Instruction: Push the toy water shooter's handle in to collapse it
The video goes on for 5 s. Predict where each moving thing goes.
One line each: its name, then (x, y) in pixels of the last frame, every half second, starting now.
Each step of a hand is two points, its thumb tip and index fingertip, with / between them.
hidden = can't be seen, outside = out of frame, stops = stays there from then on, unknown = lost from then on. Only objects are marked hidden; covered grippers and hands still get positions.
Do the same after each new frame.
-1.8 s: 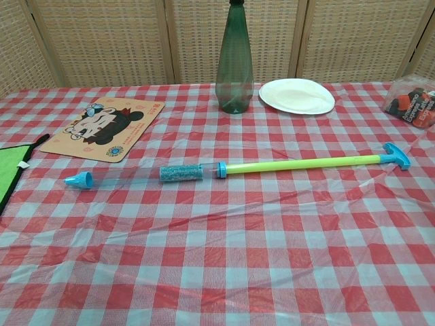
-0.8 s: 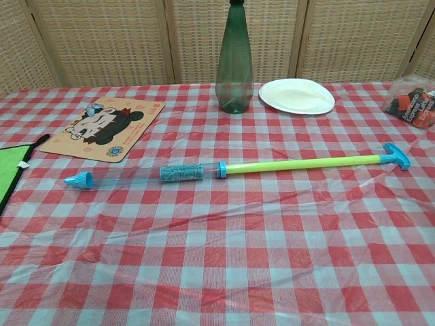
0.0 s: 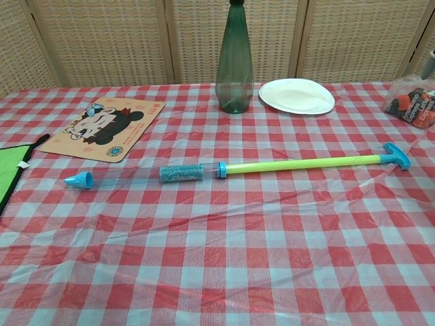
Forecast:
green and blue toy water shooter: (231, 169) (231, 169) (231, 169) (231, 169) (231, 169) (228, 170) (229, 152) (241, 122) (248, 108) (252, 106) (254, 105)
left robot hand: outside outside outside outside outside outside outside outside (0, 85)/(12, 41) (18, 96)/(33, 61) (41, 107)/(58, 81)
right robot hand: (434, 103)/(424, 77) (407, 129)/(400, 110) (392, 151)/(390, 137) (384, 159)/(380, 147) (381, 165)/(378, 153) (380, 166)/(377, 154) (385, 143)/(384, 131) (399, 119)/(399, 107) (408, 108)/(407, 95) (413, 106)/(412, 93) (417, 105)/(417, 91)

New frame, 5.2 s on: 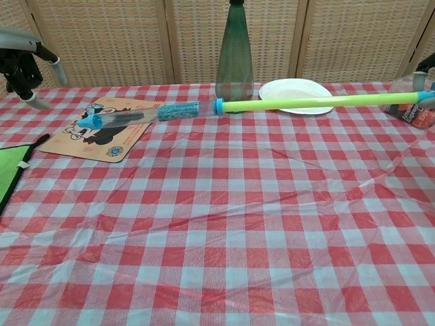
green and blue toy water shooter: (255, 105) (257, 108) (252, 102) (247, 99) (247, 100) (246, 103) (244, 109) (241, 115) (239, 122) (238, 128) (230, 132)
left robot hand: (48, 108)/(65, 84) (60, 116)/(77, 94) (73, 125)/(88, 104) (82, 125)/(95, 108) (85, 123)/(94, 108) (88, 123)/(95, 110) (98, 129)/(105, 114) (107, 128)/(113, 114) (116, 133)/(122, 117) (122, 136)/(129, 120) (119, 136)/(126, 120)
right robot hand: (419, 105)/(418, 91) (421, 105)/(419, 92) (420, 102)/(418, 90) (418, 100)/(417, 86) (418, 100)/(417, 86) (412, 101)/(408, 87) (394, 111)/(387, 97) (370, 123)/(364, 108) (354, 131)/(348, 116) (343, 138)/(337, 123) (329, 146)/(322, 131)

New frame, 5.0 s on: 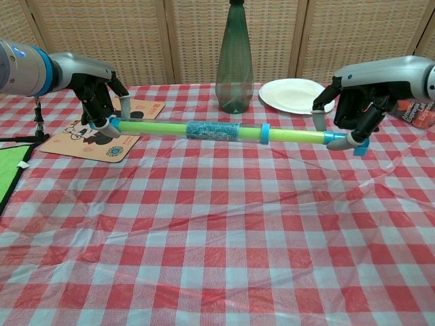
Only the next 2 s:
green and blue toy water shooter: (230, 132) (229, 134) (256, 181) stops
left robot hand: (119, 136)/(125, 120) (120, 139)/(127, 124) (111, 145)/(133, 105) (80, 128)/(104, 72) outside
right robot hand: (328, 146)/(321, 131) (328, 149)/(323, 132) (351, 162)/(312, 122) (394, 146)/(355, 80) outside

